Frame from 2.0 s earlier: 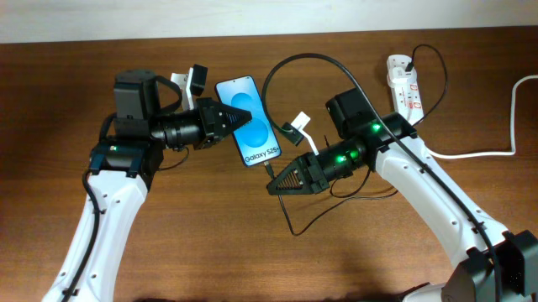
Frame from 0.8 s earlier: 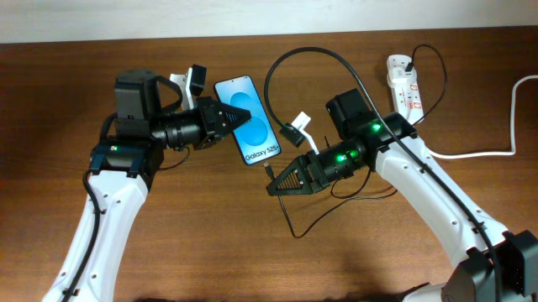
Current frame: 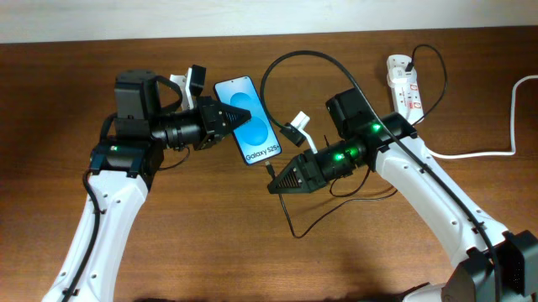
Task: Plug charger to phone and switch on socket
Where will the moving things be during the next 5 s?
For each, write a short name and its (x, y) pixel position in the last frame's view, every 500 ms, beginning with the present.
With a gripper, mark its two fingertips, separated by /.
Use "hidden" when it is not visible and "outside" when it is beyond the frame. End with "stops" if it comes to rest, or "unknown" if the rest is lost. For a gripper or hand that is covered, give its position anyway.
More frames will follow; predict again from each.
blue-screen Galaxy phone: (247, 120) (243, 118) (241, 114) (239, 111) (239, 111) (239, 110) (242, 108) stops
robot's left gripper: (248, 115)/(248, 115) (244, 113)/(245, 113) (240, 106)/(241, 105) (241, 106)/(241, 106) (241, 106)/(241, 106) (239, 105)/(239, 104) (242, 101)/(243, 101) (245, 103)/(245, 103) stops
robot's right gripper: (270, 190)/(270, 190) (268, 188)/(268, 188) (259, 199)/(259, 199) (269, 184)/(269, 184) (268, 181)/(268, 181) (267, 178)/(267, 178) (267, 179)/(267, 179) (268, 178)/(268, 178) (267, 179)/(267, 179) (276, 169)/(276, 169) (268, 178)/(268, 178)

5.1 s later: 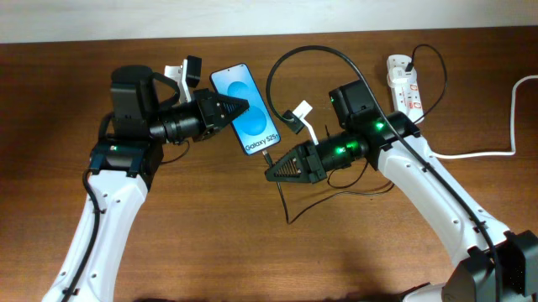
robot's left gripper: (246, 104)/(246, 104) (246, 104)/(246, 104) (246, 105)/(246, 104) (245, 106)/(245, 106) (244, 111)/(244, 111) (246, 109)/(246, 109) (255, 109)/(255, 109) (244, 106)/(244, 106) (238, 100)/(238, 100) (237, 99)/(238, 99) (235, 106)/(235, 106)
robot's right gripper: (268, 177)/(268, 177) (267, 175)/(268, 175) (266, 172)/(266, 172) (262, 167)/(262, 167) (256, 162)/(256, 162) (257, 164)/(259, 163) (257, 159)/(259, 156) (282, 163)/(280, 157) (256, 175)/(257, 171) (259, 165)/(259, 165) (256, 164)/(256, 163)

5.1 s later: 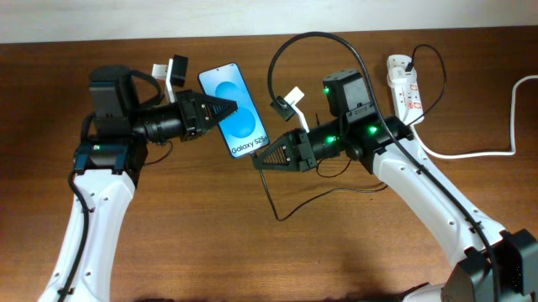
blue-screen Galaxy phone: (234, 110) (236, 112) (241, 122) (261, 124) (255, 136) (249, 147) (251, 151) (250, 153) stops
black charger cable: (351, 190) (353, 190) (358, 195) (364, 194) stops
robot's left gripper: (236, 107)/(236, 106) (237, 108)/(238, 107) (242, 119)/(242, 118) (264, 117)/(264, 116) (250, 145)/(250, 145) (251, 146)/(253, 145) (248, 149)/(253, 147) (244, 150)/(252, 147) (245, 154)/(257, 149) (241, 153)/(267, 143) (241, 156)/(267, 145)
robot's right gripper: (255, 163)/(256, 163) (266, 155)/(274, 154) (299, 145)/(315, 152) (317, 147)/(337, 156) (325, 160)/(349, 162) (327, 162)/(353, 164) stops

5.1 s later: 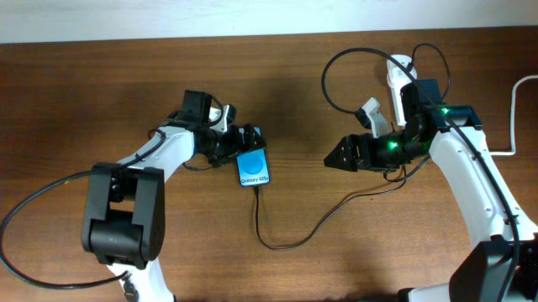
robot's left gripper: (239, 158)/(265, 146) (236, 158)/(262, 141) (234, 153)/(260, 136) (233, 142)/(259, 127) (195, 156)/(228, 140) (122, 246)/(172, 228) outside/(156, 300) (84, 300)/(135, 293) (95, 208)/(138, 193) (117, 206)/(156, 188) (118, 214)/(157, 195)
robot's right gripper: (327, 163)/(353, 165) (327, 163)/(353, 165) (327, 163)/(353, 165) (327, 163)/(353, 165) (329, 164)/(356, 165) (332, 167)/(361, 168) (332, 170)/(362, 170) (333, 170)/(363, 170) (333, 170)/(363, 170) (344, 145)/(379, 143) (455, 117)/(491, 148)

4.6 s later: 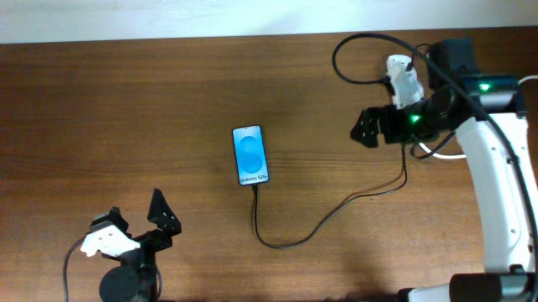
robot's left gripper: (118, 207)/(157, 190) (119, 217)/(158, 197) (127, 243)/(166, 223) stops
robot's right gripper: (355, 135)/(394, 132) (458, 117)/(493, 146) (460, 128)/(461, 129) (480, 75)/(481, 75) (442, 95)/(442, 95) (422, 84)/(422, 84) (413, 86)/(413, 87) (414, 83)/(414, 83) (411, 86)/(411, 87) (407, 86)/(407, 86) (414, 84)/(414, 84)

